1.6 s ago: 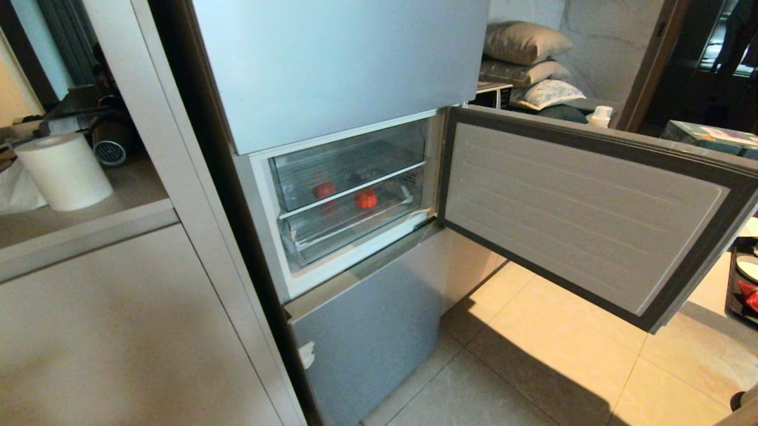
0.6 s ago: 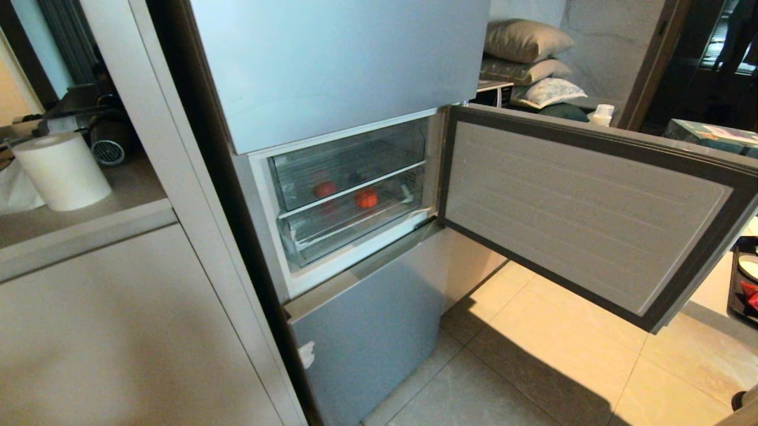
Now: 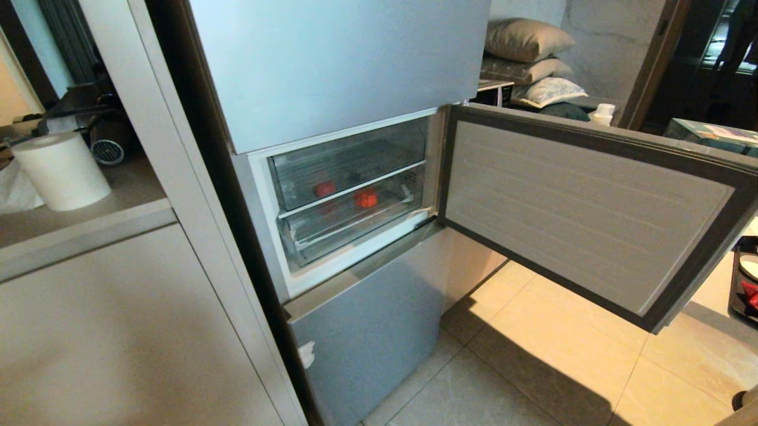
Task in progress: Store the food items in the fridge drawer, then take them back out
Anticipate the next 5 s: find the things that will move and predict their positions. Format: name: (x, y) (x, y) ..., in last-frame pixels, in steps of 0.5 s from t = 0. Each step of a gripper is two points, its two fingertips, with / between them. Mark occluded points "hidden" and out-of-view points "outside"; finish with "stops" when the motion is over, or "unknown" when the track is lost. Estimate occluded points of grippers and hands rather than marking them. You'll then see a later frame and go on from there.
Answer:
silver middle fridge door: (590, 205) (590, 206) (590, 207) (586, 216) (575, 227) (556, 236) (509, 243) (432, 232) (365, 213) (358, 206) (358, 206)
right gripper: outside outside outside outside outside (625, 211)/(628, 205) (548, 202)/(550, 197) (447, 190)/(449, 185) (380, 185)/(383, 180) (377, 201)/(379, 195) (545, 224)/(548, 217)

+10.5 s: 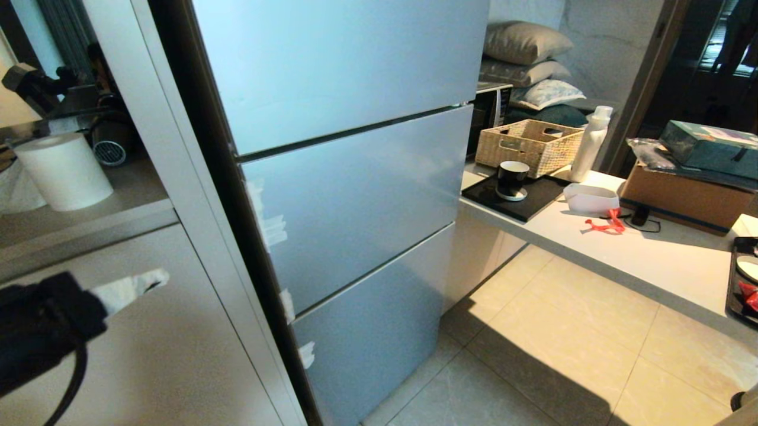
silver middle fridge door: (358, 206) (358, 206) (358, 206) (358, 206) (358, 206) (358, 206) (363, 212) (372, 221) (368, 218) (358, 206) (358, 206)
left gripper: (163, 273)/(166, 280) (219, 207)/(221, 214) (232, 199)/(234, 205) (238, 196)/(239, 202) (243, 197)/(244, 203) (247, 199)/(248, 205) (259, 206)/(260, 213) (277, 218)/(279, 225) (277, 245)/(280, 252) (248, 199)/(250, 205) (244, 196)/(245, 201)

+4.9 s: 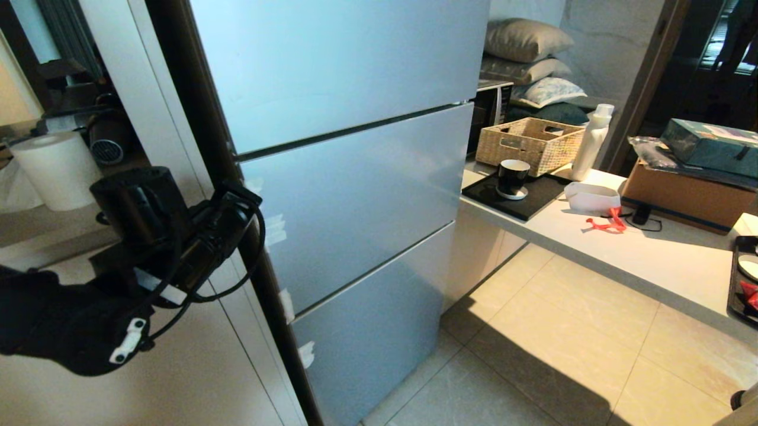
silver middle fridge door: (358, 206) (358, 206) (358, 206) (358, 206) (375, 215) (397, 227) (418, 239) (489, 227) (560, 215) (590, 205) (590, 205)
left gripper: (245, 196)/(246, 202) (237, 190)/(239, 196) (237, 189)/(238, 195) (245, 197)/(246, 203) (266, 212)/(268, 219) (291, 229)/(294, 237) (316, 246)/(320, 254) outside outside outside outside

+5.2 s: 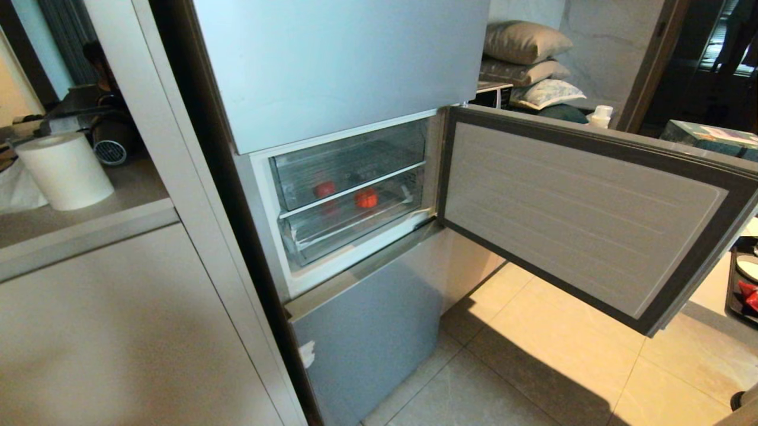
silver middle fridge door: (590, 206) (636, 220) (683, 233) (723, 248) (751, 262) (757, 250) (757, 221) (757, 212) stops
clear plastic fridge drawer: (353, 215) (412, 218) (472, 220) (525, 224) (565, 231) (580, 223) (590, 202) (593, 195) stops
round red fruit: (324, 191) (380, 191) (436, 191) (484, 193) (519, 198) (532, 189) (537, 172) stops
orange-red bell pepper: (366, 199) (422, 203) (478, 207) (528, 212) (566, 218) (579, 211) (587, 193) (591, 187) stops

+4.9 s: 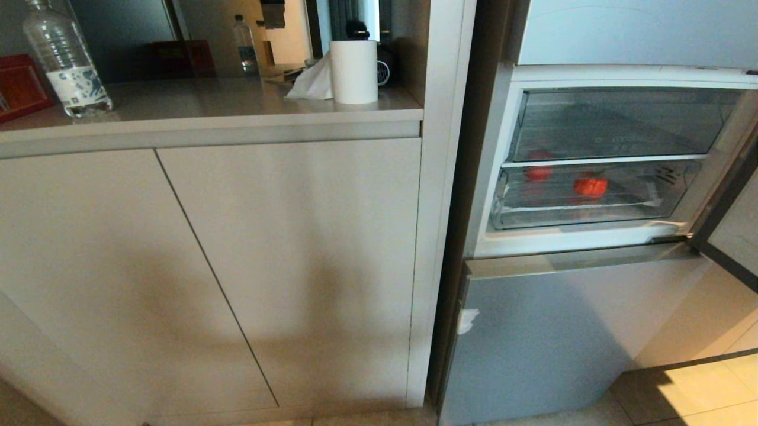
clear plastic fridge drawer: (593, 194) (593, 194) (593, 194) (593, 194) (593, 194) (593, 194) (593, 194) (593, 194) (597, 197) (611, 208) (623, 218)
round red fruit: (539, 167) (539, 167) (539, 167) (539, 167) (539, 167) (539, 167) (539, 167) (539, 167) (542, 169) (552, 176) (560, 182)
right gripper: outside (641, 271)/(670, 267) (568, 232)/(603, 229) (511, 203)/(550, 199) (499, 196)/(539, 193) (496, 189)/(537, 187) (496, 187)/(531, 184) (497, 186)/(517, 184) (501, 190)/(511, 189) (508, 205)/(523, 204) (514, 219)/(533, 217)

